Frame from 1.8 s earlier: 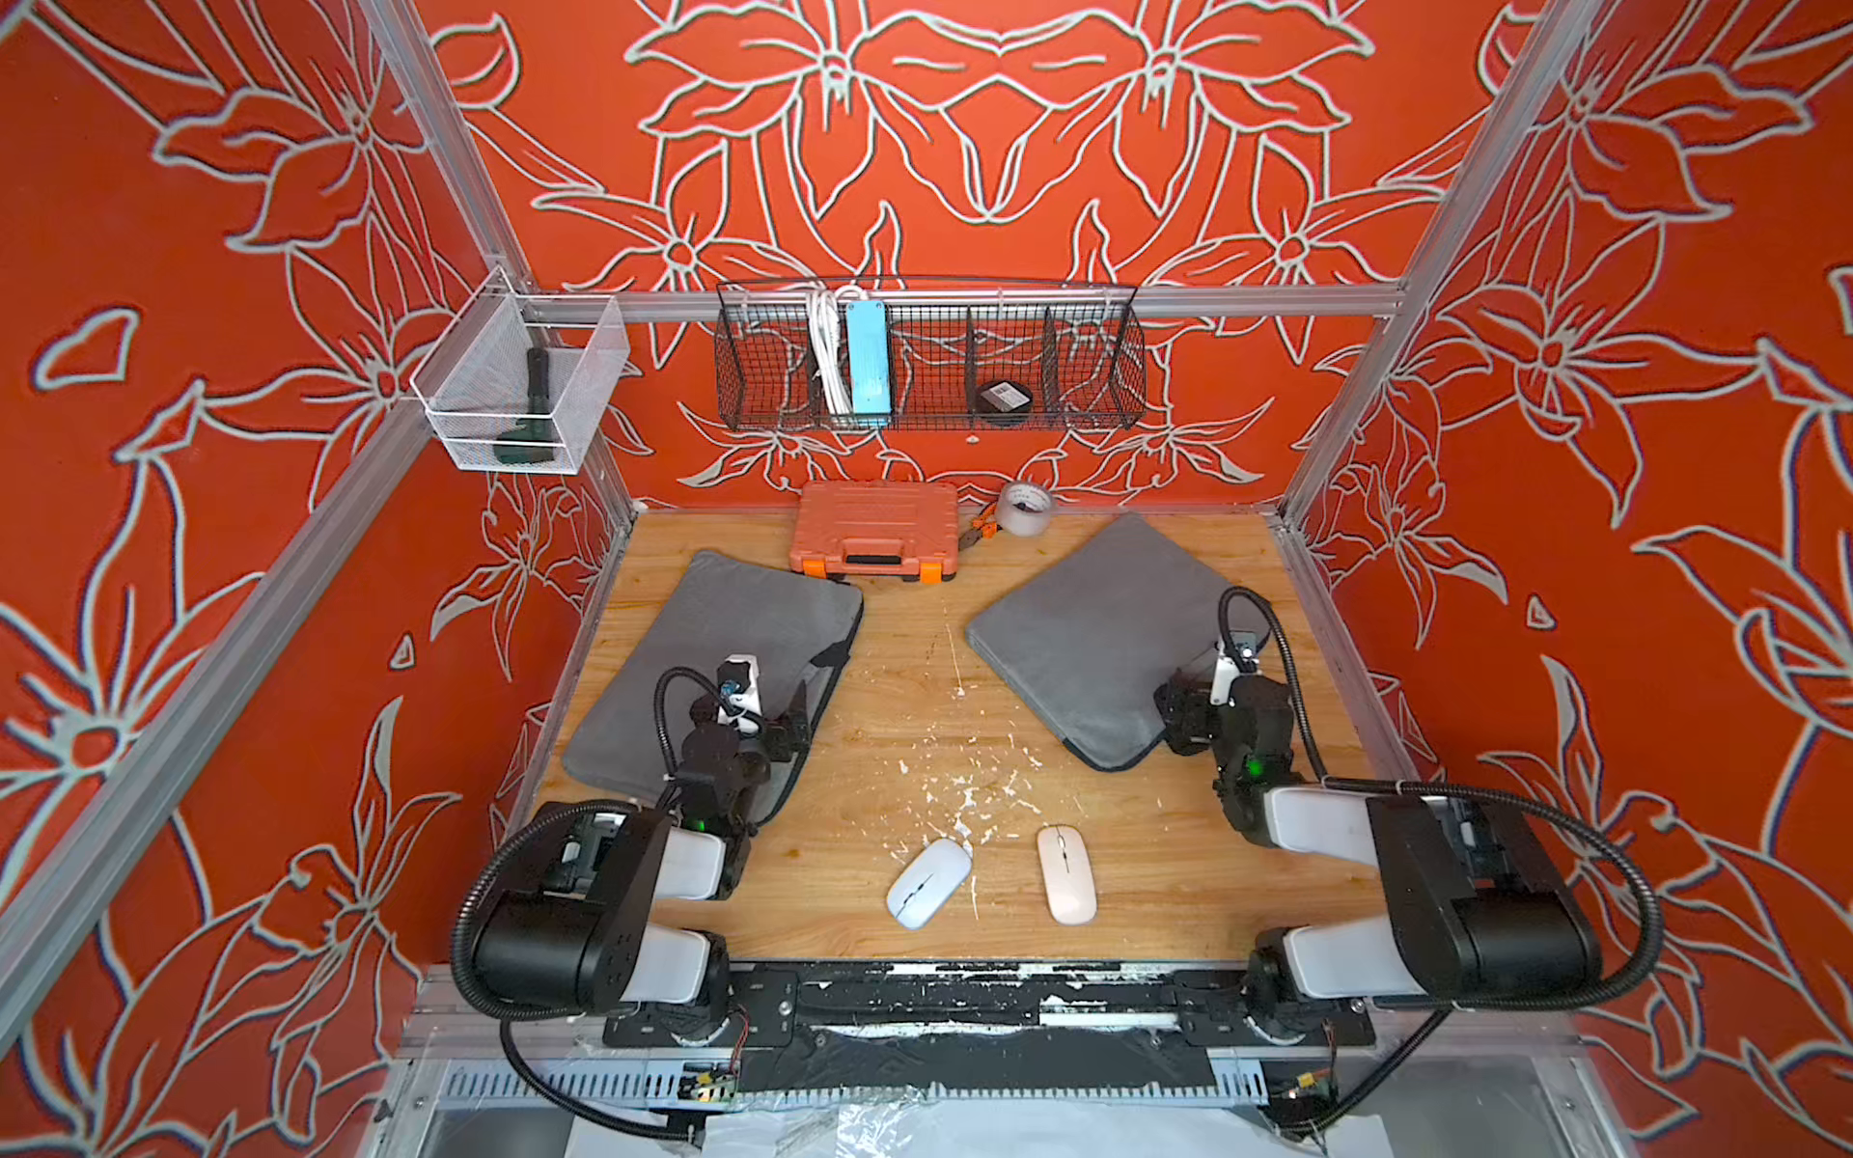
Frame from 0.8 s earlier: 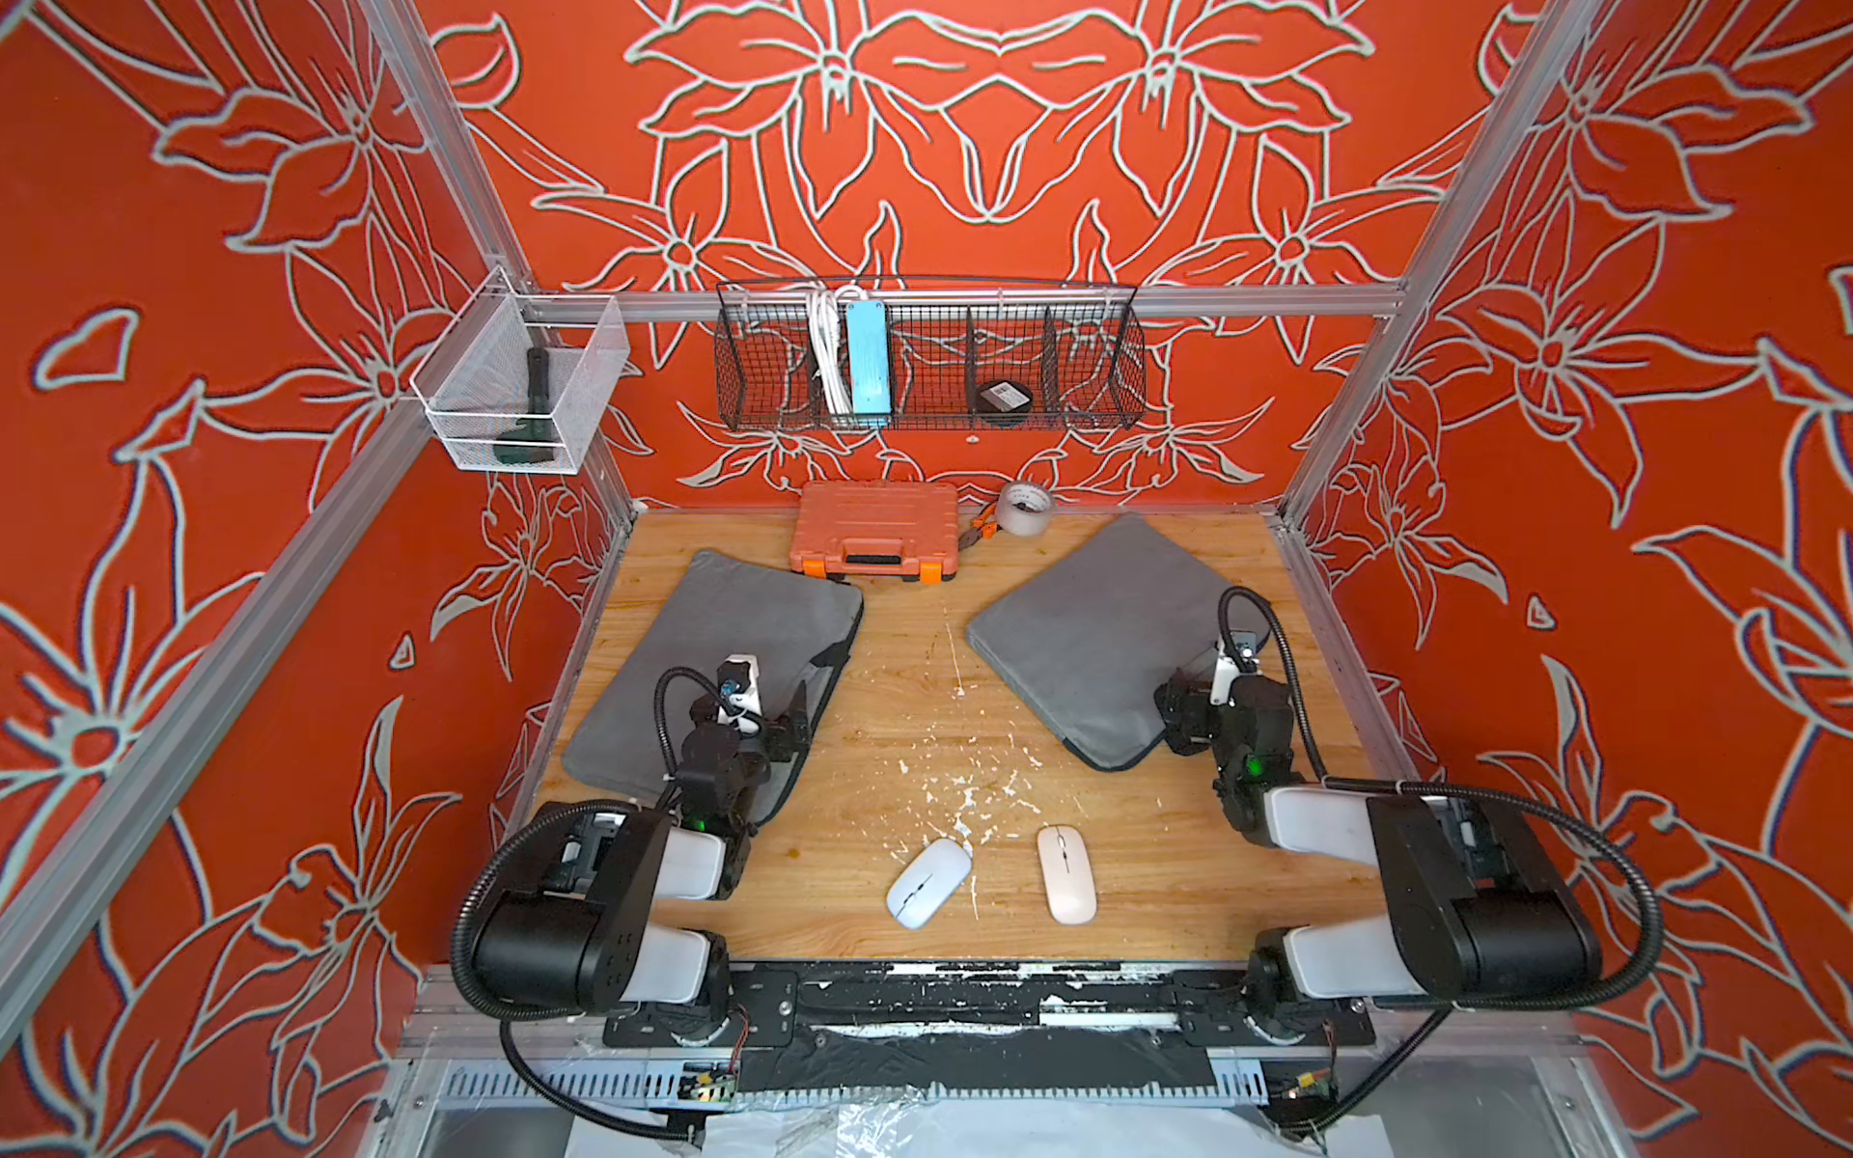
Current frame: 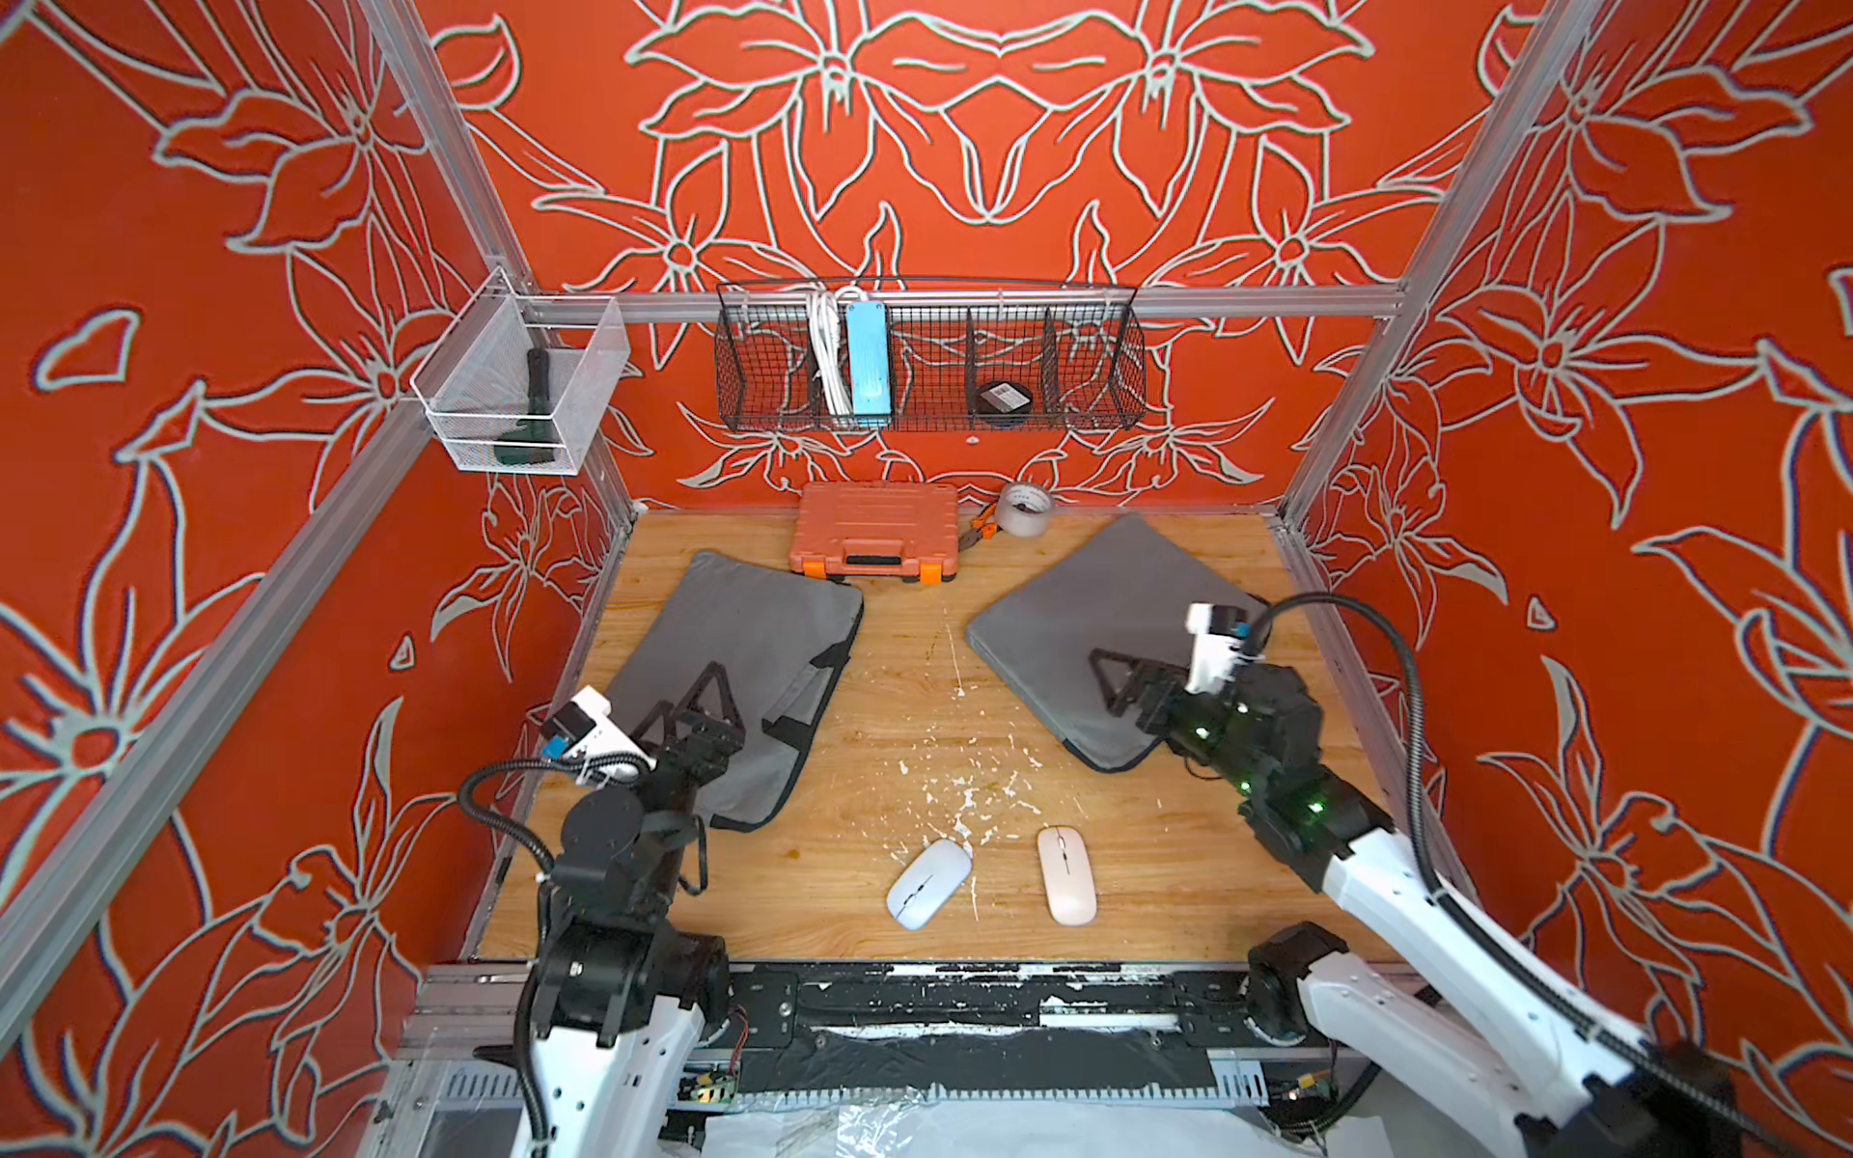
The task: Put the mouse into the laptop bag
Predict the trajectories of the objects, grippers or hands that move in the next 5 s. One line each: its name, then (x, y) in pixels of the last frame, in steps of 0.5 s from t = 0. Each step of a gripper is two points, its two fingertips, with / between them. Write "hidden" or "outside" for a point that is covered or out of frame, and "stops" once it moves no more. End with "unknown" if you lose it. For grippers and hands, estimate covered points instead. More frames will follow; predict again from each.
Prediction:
grey laptop bag: (715, 683) (715, 683) (715, 683) (722, 680) (749, 688) (776, 701) (776, 703) (767, 698) stops
orange tool case: (874, 530) (874, 530) (874, 530) (874, 530) (903, 530) (938, 530) stops
robot's left gripper: (673, 700)/(720, 666) (727, 797)/(771, 747) (707, 824)/(737, 761) (722, 819)/(748, 757) (706, 813)/(736, 750) (668, 809)/(704, 743) (702, 840)/(739, 771) (757, 861)/(795, 797) (735, 801)/(770, 741) (710, 787)/(753, 731) (741, 812)/(777, 756)
robot's right gripper: (1089, 654)/(1137, 663) (938, 657)/(990, 655) (839, 666)/(886, 662) (830, 654)/(839, 654) (876, 705)/(878, 705) (822, 795)/(859, 780) (909, 689)/(958, 683) (903, 690)/(919, 689) (886, 741)/(893, 740) (887, 786)/(928, 762) (927, 735)/(953, 714)

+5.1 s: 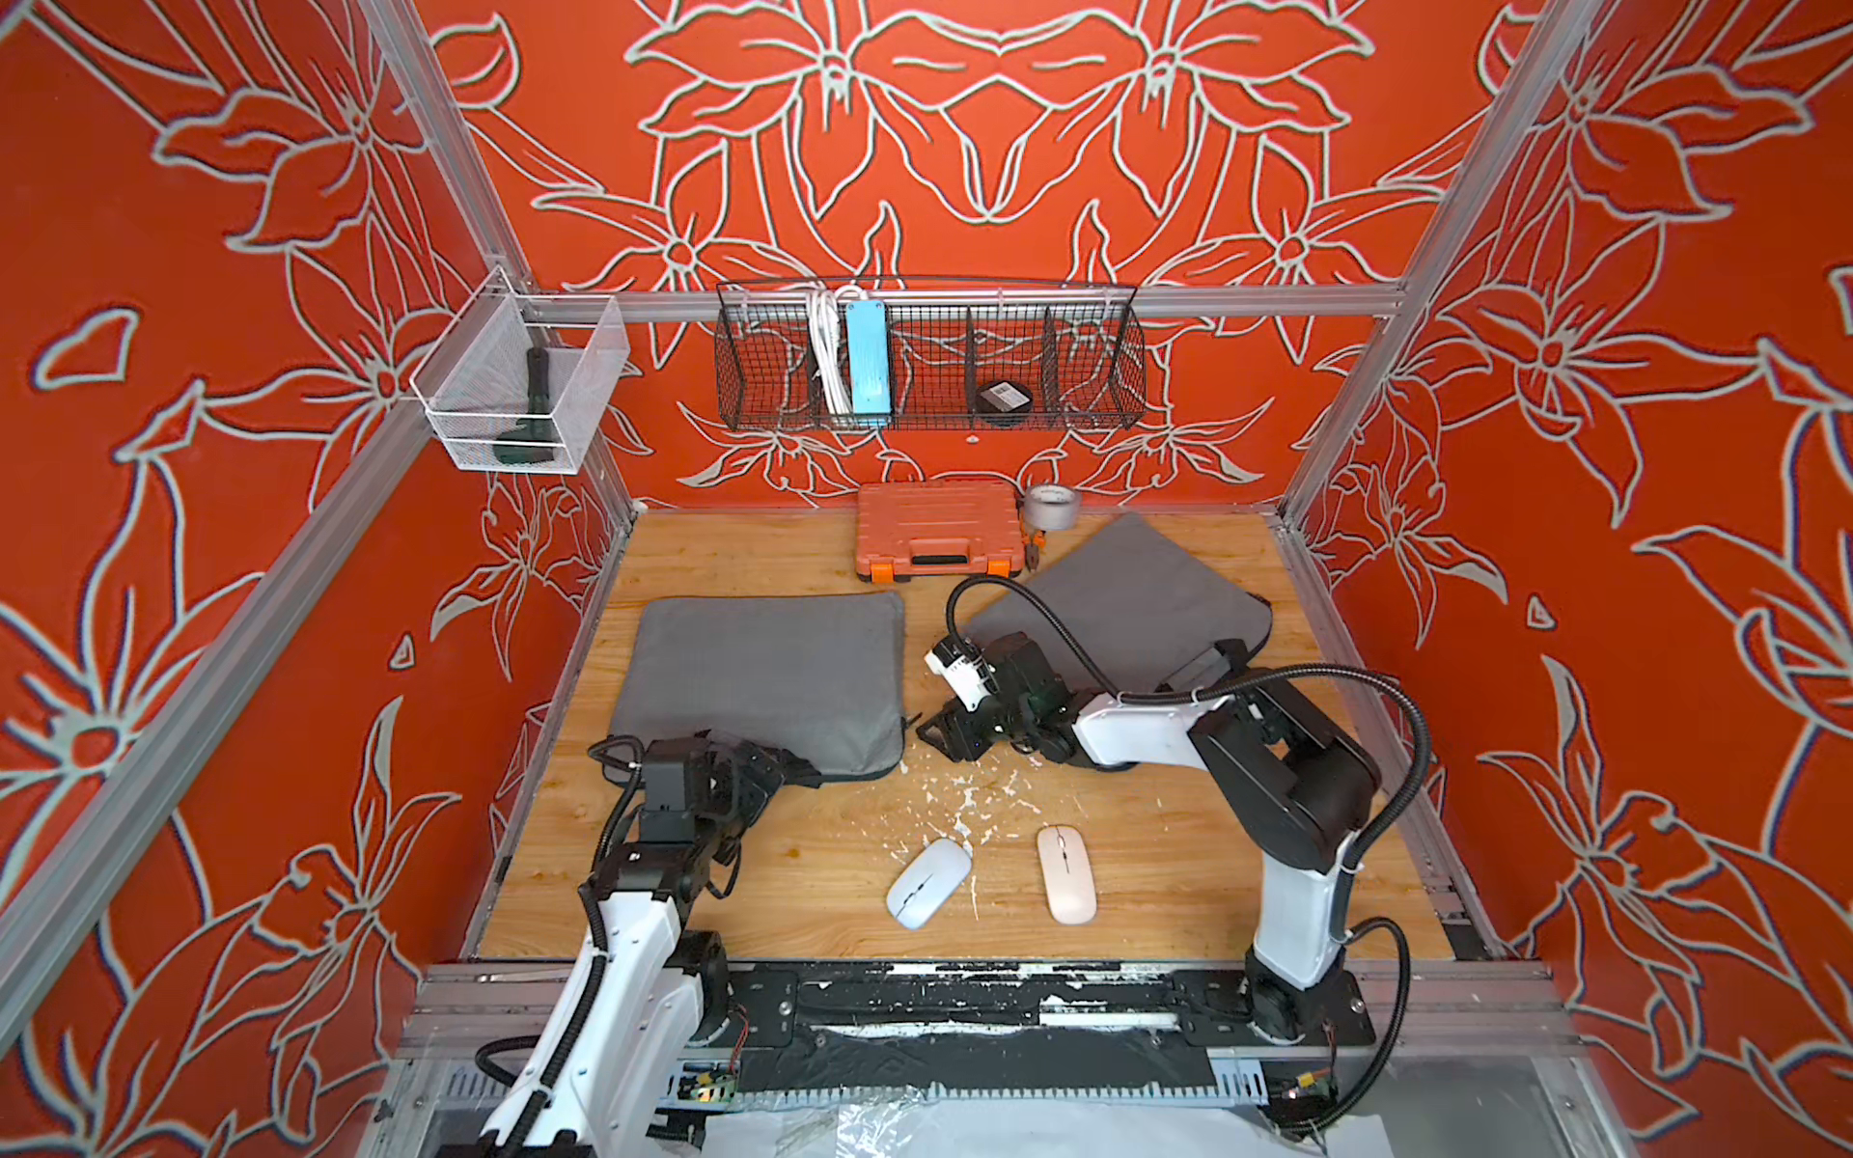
grey laptop bag: (761, 686) (761, 686) (761, 686) (761, 686) (759, 684) (759, 683) (759, 683) (763, 685) (776, 686) (802, 675) (810, 672)
robot's left gripper: (747, 811)/(783, 755) (763, 814)/(794, 758) (765, 813)/(795, 758) (764, 812)/(794, 756) (763, 810)/(794, 754) (763, 810)/(793, 754) (763, 809)/(793, 753) (780, 792)/(781, 792) (773, 789)/(773, 788) (764, 796)/(784, 734) (764, 764)/(783, 708)
robot's right gripper: (916, 734)/(940, 712) (895, 731)/(913, 711) (906, 740)/(915, 728) (917, 750)/(934, 732) (898, 757)/(919, 736) (909, 743)/(918, 735) (903, 730)/(904, 729) (907, 748)/(908, 747) (888, 810)/(890, 809) stops

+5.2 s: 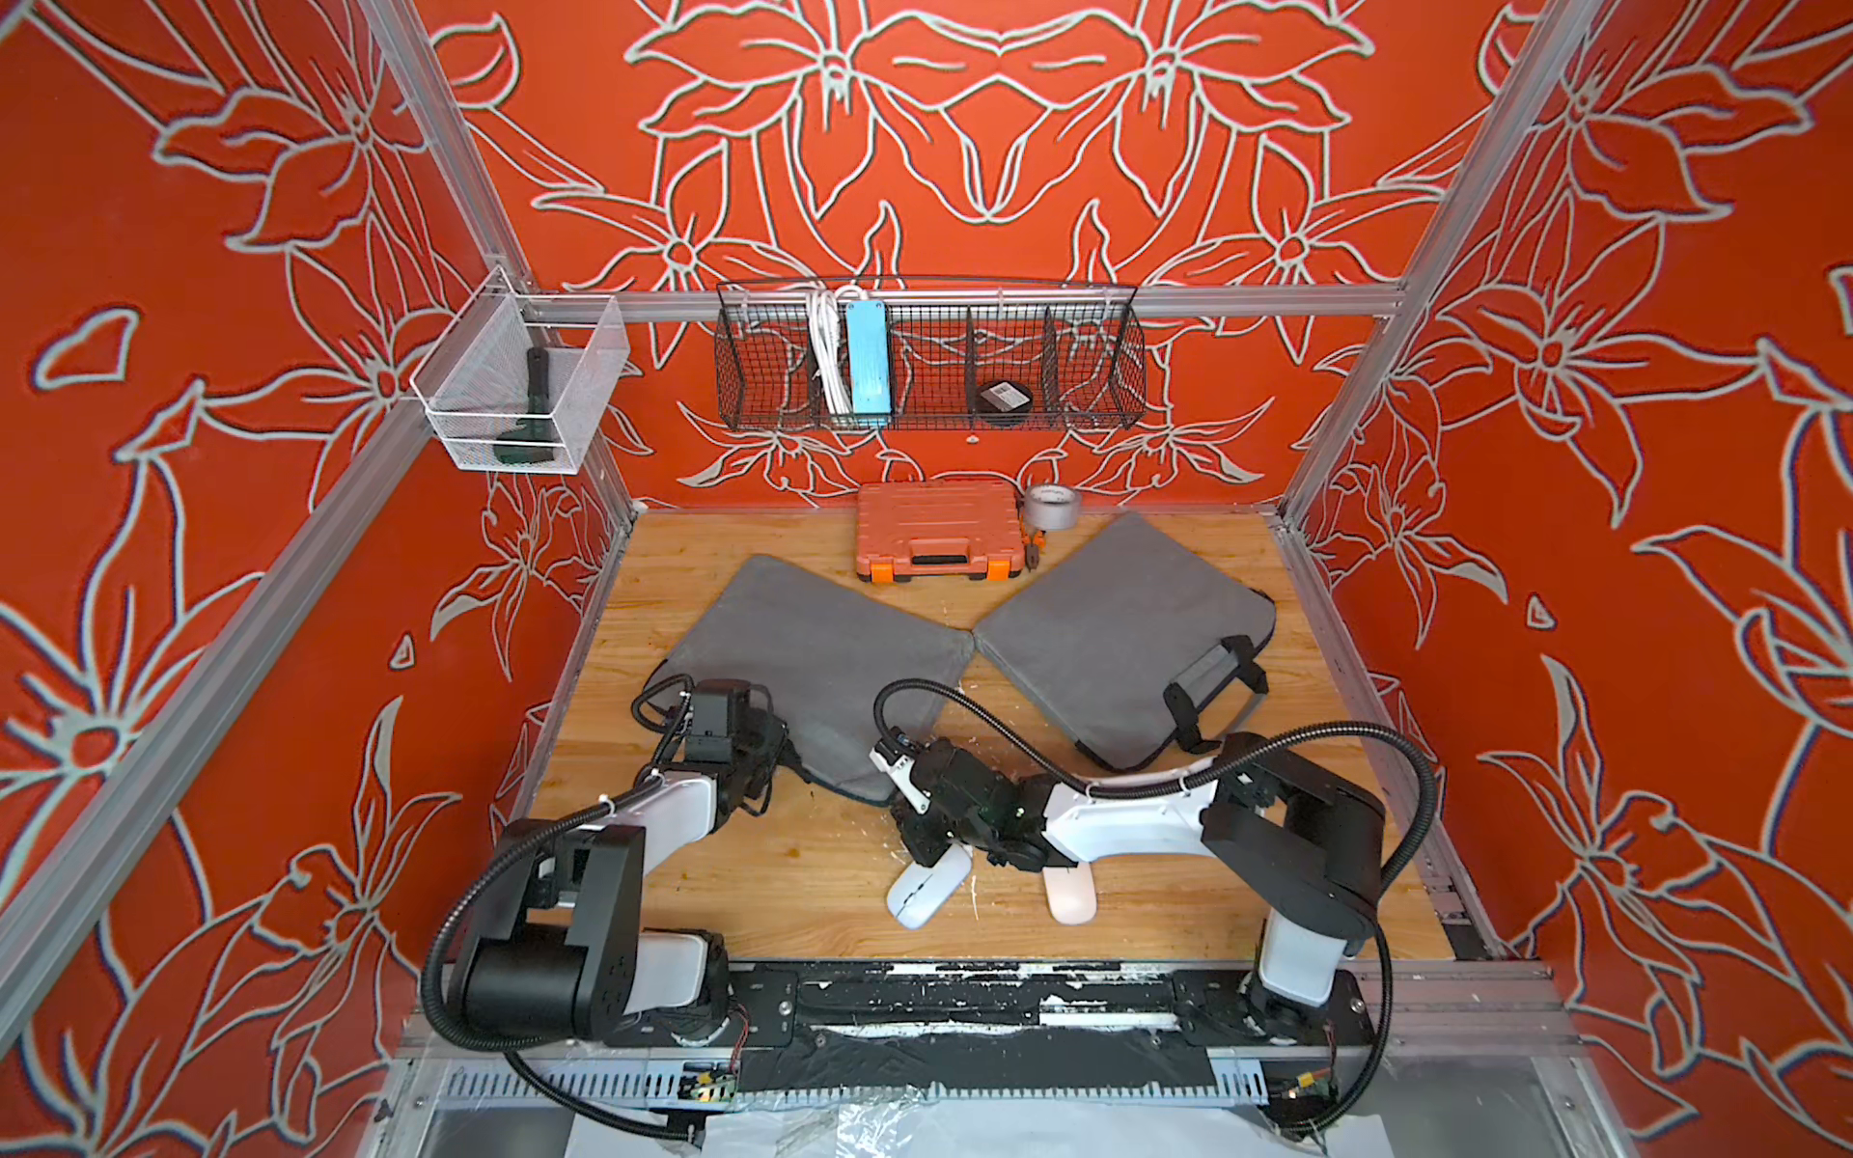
grey laptop bag: (811, 672) (815, 674) (808, 679) (823, 674) (829, 677) (825, 680) (811, 688) (796, 695) (779, 695) (753, 701) (769, 695)
robot's left gripper: (776, 743)/(782, 727) (779, 727)/(780, 722) (733, 797)/(758, 733) (685, 790)/(715, 728) (720, 760)/(724, 752) (722, 756)/(724, 752) (709, 767)/(711, 763) (729, 814)/(764, 757) (739, 810)/(779, 755) (753, 841)/(794, 784) (735, 833)/(781, 776)
robot's right gripper: (891, 817)/(892, 816) (867, 821)/(868, 820) (897, 792)/(899, 791) (977, 706)/(978, 706) (977, 708)/(978, 708) (984, 738)/(985, 738) (960, 756)/(961, 756) (952, 688)/(953, 688) (948, 686)/(949, 686) (913, 650)/(914, 650) (944, 641)/(946, 641)

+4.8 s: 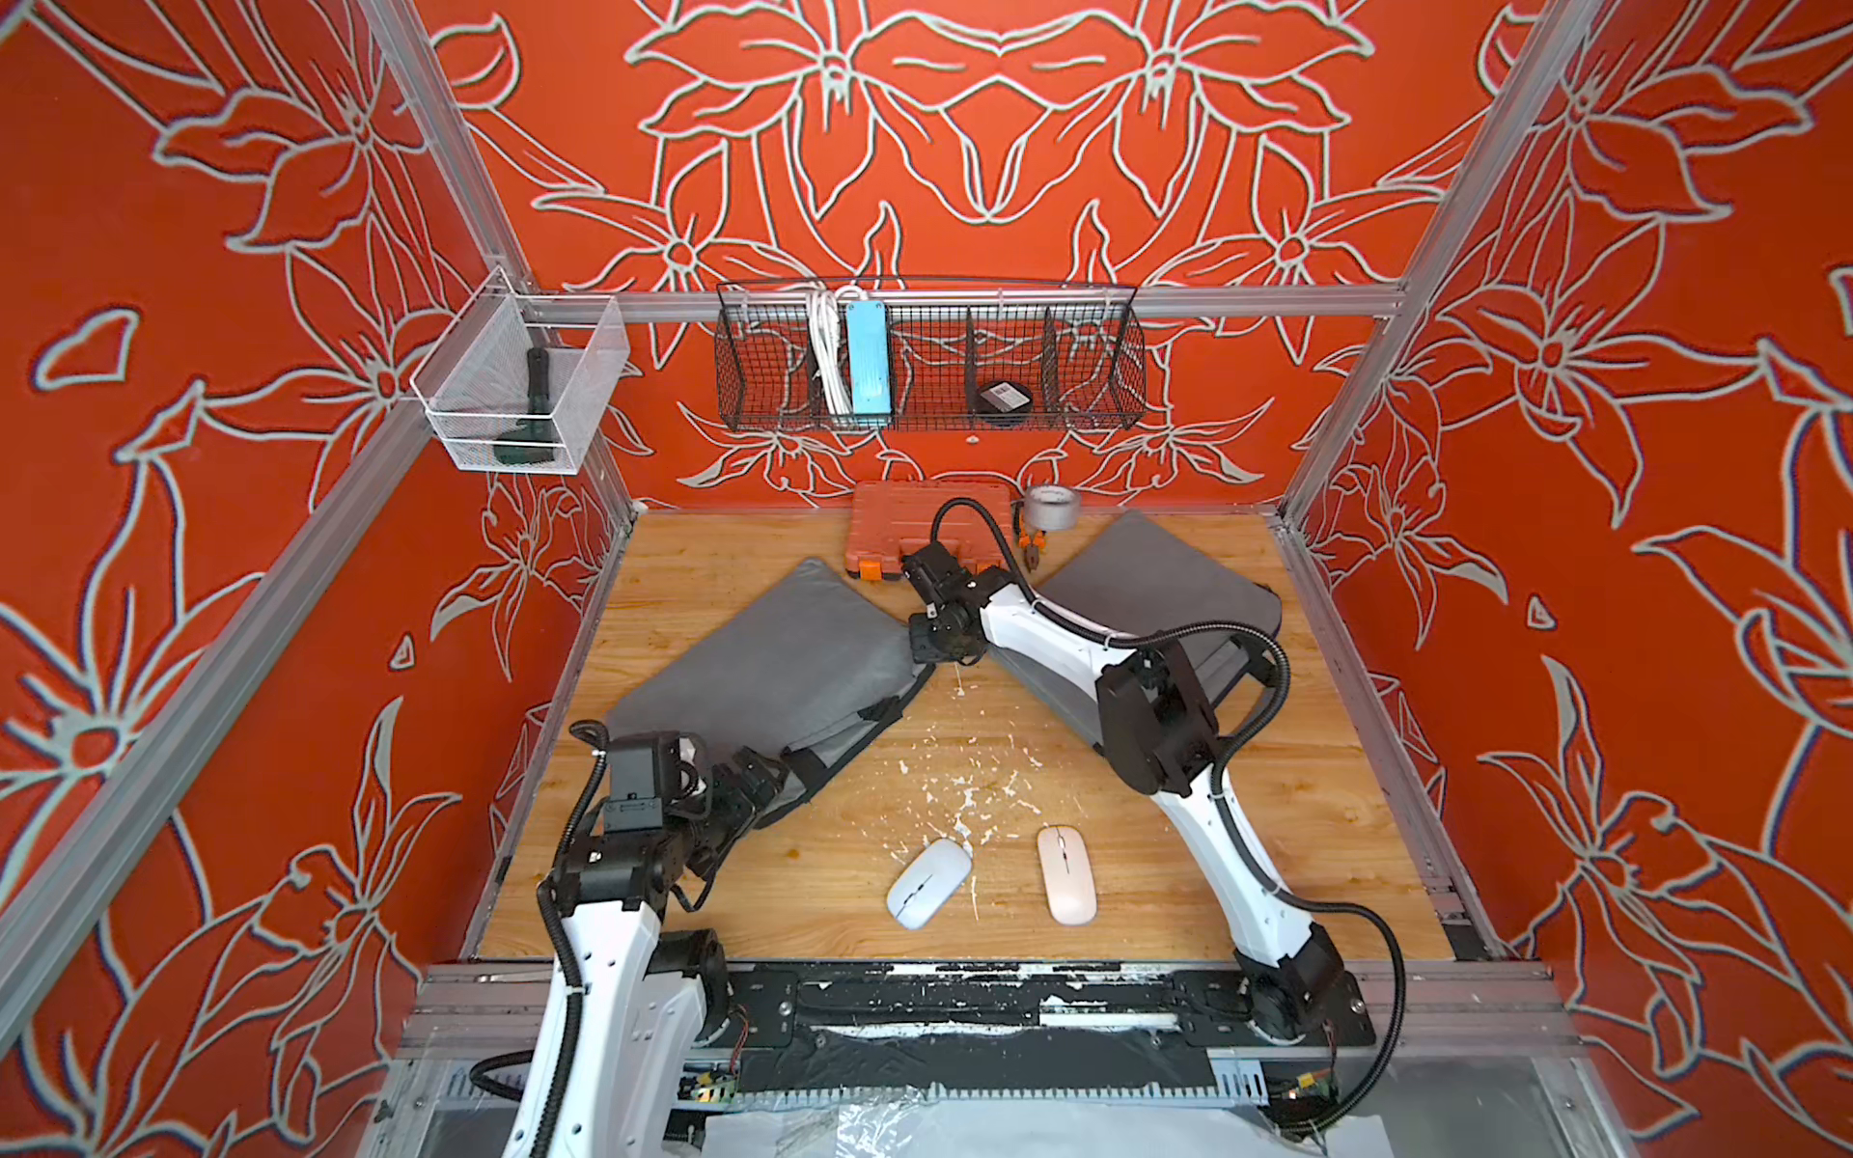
grey laptop bag: (764, 698) (777, 689) (780, 690) (780, 692) (783, 692) (786, 692) (791, 692) (795, 688) (803, 684) (805, 692) (828, 701)
robot's left gripper: (742, 826)/(787, 770) (798, 813)/(832, 767) (926, 746)/(950, 723) (939, 698)/(948, 686) (939, 691)/(950, 674) (864, 745)/(897, 689) (748, 836)/(783, 774) (778, 809)/(783, 797) (783, 802)/(786, 794) (752, 814)/(773, 757) (725, 784)/(744, 732)
robot's right gripper: (935, 647)/(936, 647) (942, 643)/(943, 643) (939, 649)/(940, 649) (944, 662)/(945, 662) (953, 682)/(954, 682) (959, 673)/(961, 672) (965, 662)/(966, 662) (954, 683)/(955, 683) (862, 787)/(863, 786) (836, 827)/(837, 826) (886, 824)/(888, 823)

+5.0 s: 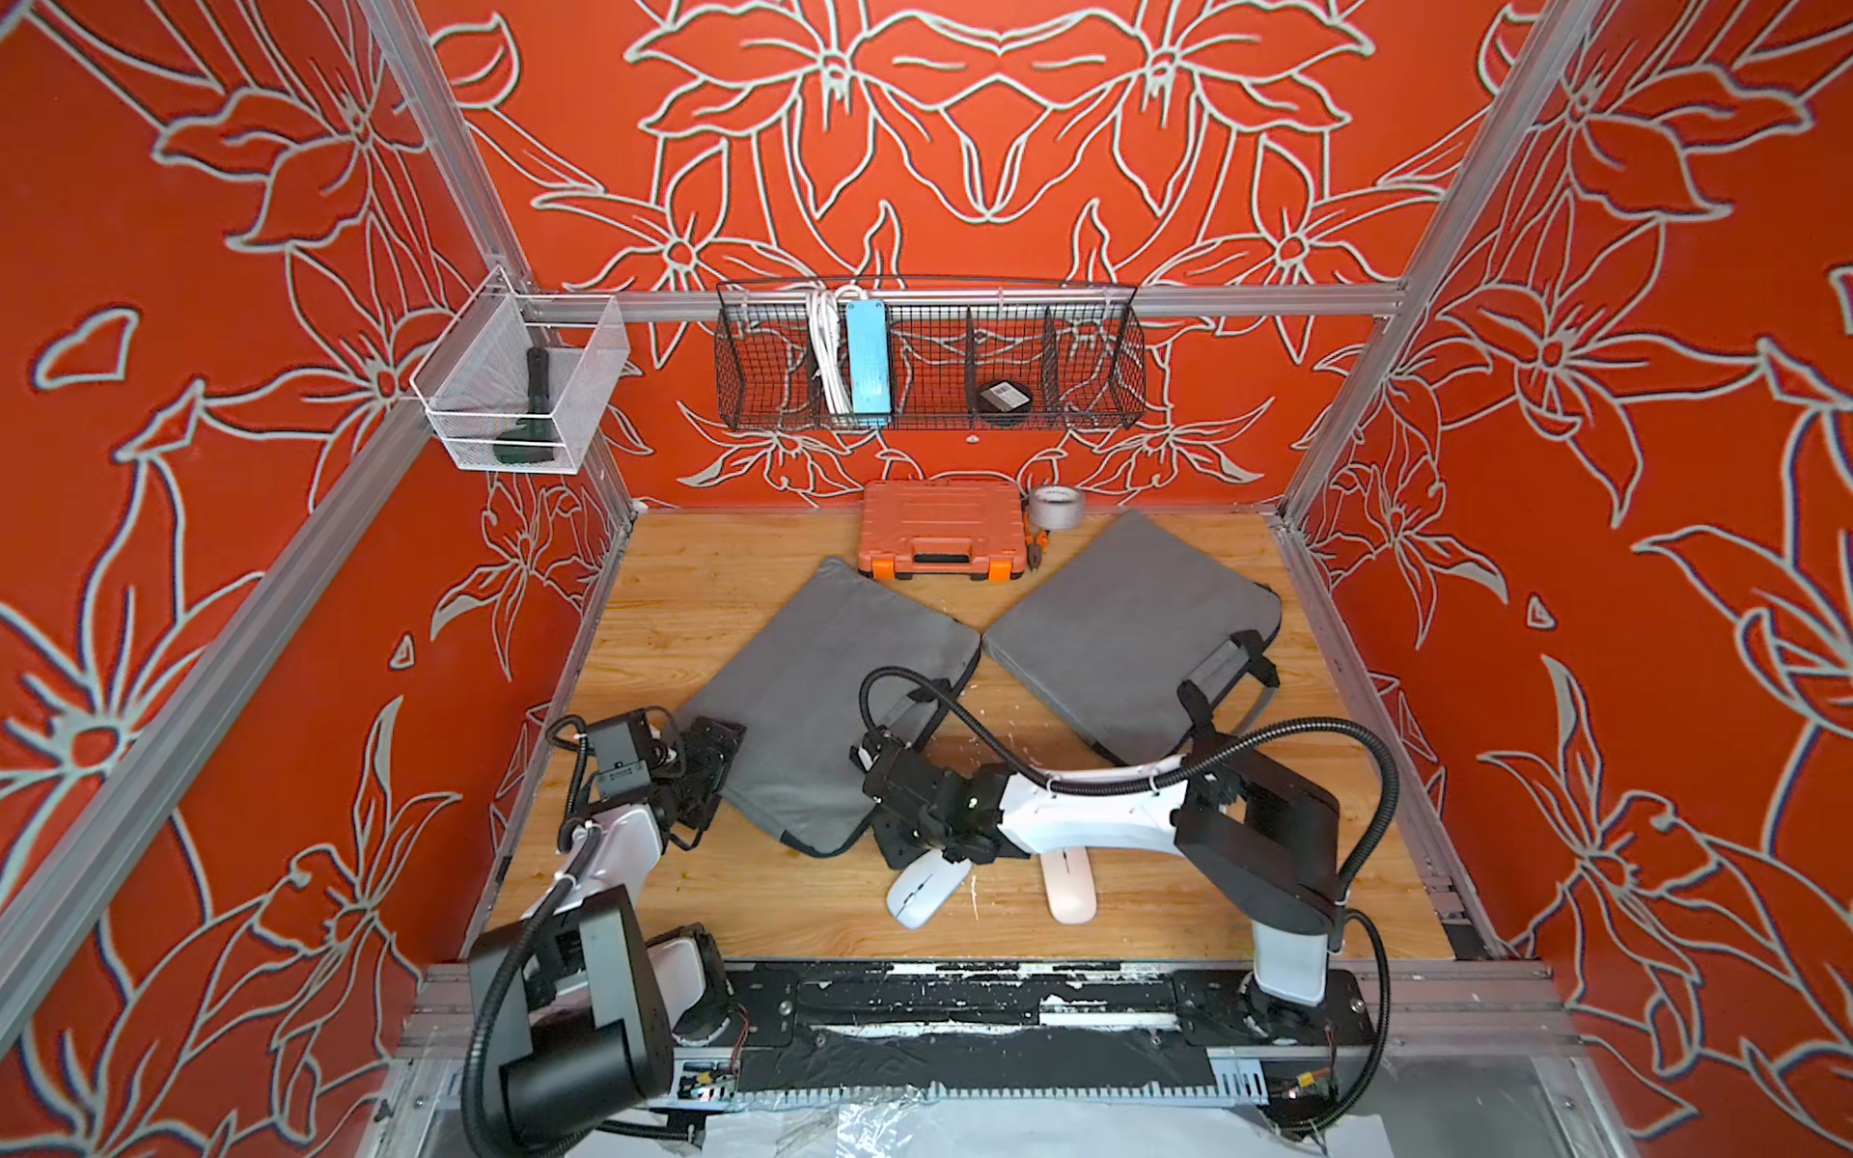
grey laptop bag: (828, 701) (814, 698) (760, 699) (743, 683) (758, 677) (755, 675) (768, 668) (789, 657) (805, 654) (817, 662) (819, 666)
robot's left gripper: (725, 784)/(744, 732) (722, 778)/(724, 775) (709, 813)/(715, 791) (795, 820)/(809, 781) (809, 797)/(809, 796) (807, 794)/(808, 793) (771, 805)/(787, 745) (744, 803)/(769, 741) (775, 779)/(778, 772) (744, 790)/(754, 767) (690, 803)/(712, 749)
robot's right gripper: (886, 824)/(888, 823) (879, 807)/(880, 807) (856, 762)/(857, 762) (858, 732)/(859, 731) (881, 776)/(882, 776) (849, 811)/(851, 810) (865, 794)/(866, 793) (930, 736)/(931, 736) (920, 754)/(921, 754) (899, 782)/(901, 781) (883, 799)/(945, 765)

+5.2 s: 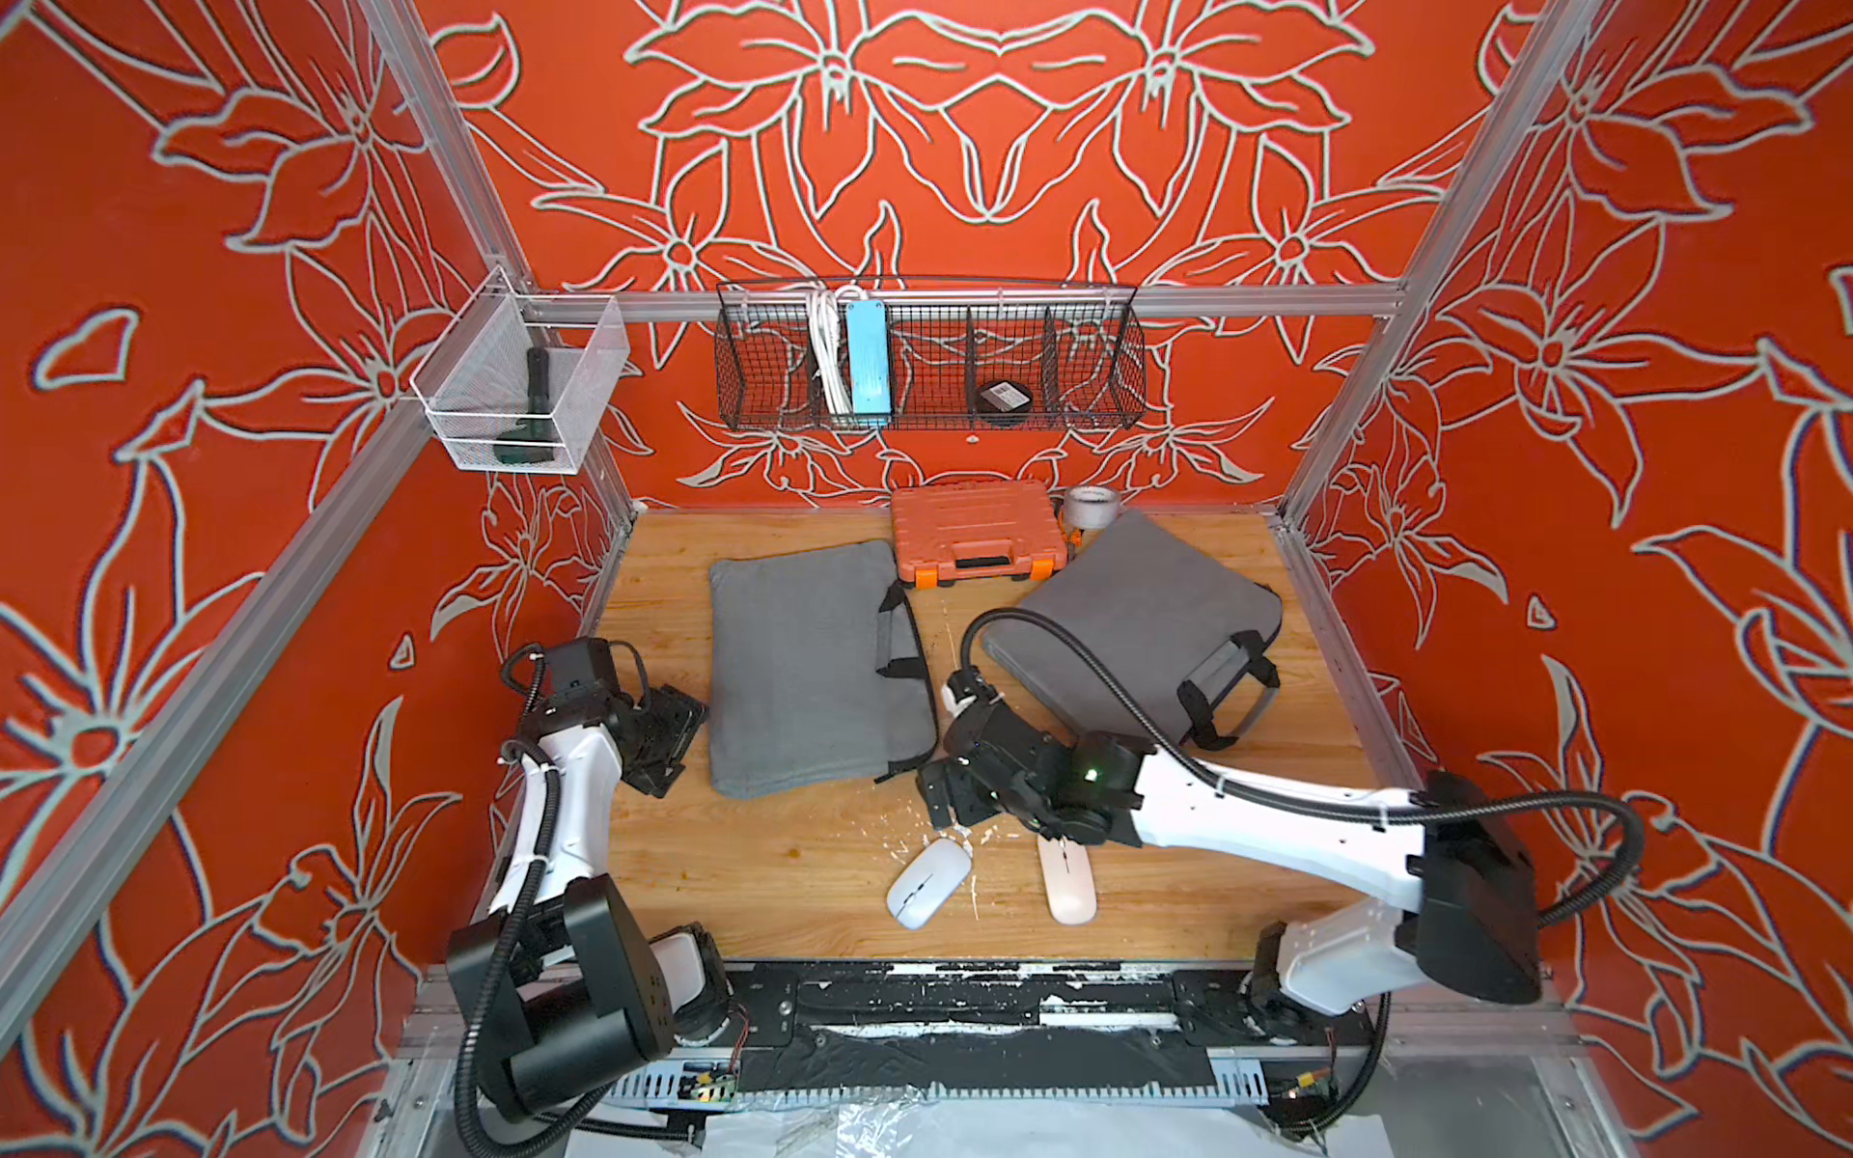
grey laptop bag: (819, 666) (819, 666) (819, 666) (819, 666) (819, 666) (812, 671) (793, 689) (788, 710) (769, 714) stops
pink mouse: (1065, 874) (1065, 874) hidden hidden hidden (1044, 814) (1008, 753) (932, 701) hidden hidden hidden
robot's left gripper: (686, 761)/(710, 713) (805, 666)/(843, 630) (852, 674)/(902, 652) (853, 663)/(904, 647) (867, 644)/(906, 633) (883, 641)/(884, 641) (866, 653)/(867, 652) stops
robot's right gripper: (921, 781)/(990, 754) (1032, 832)/(1105, 823) (1045, 892)/(1108, 882) (1049, 893)/(1100, 884) (1039, 881)/(1080, 873) (1019, 853)/(1061, 846) (991, 780)/(1030, 779) (907, 722)/(944, 719) (876, 682)/(909, 691) (863, 654)/(898, 671) (891, 667)/(912, 674)

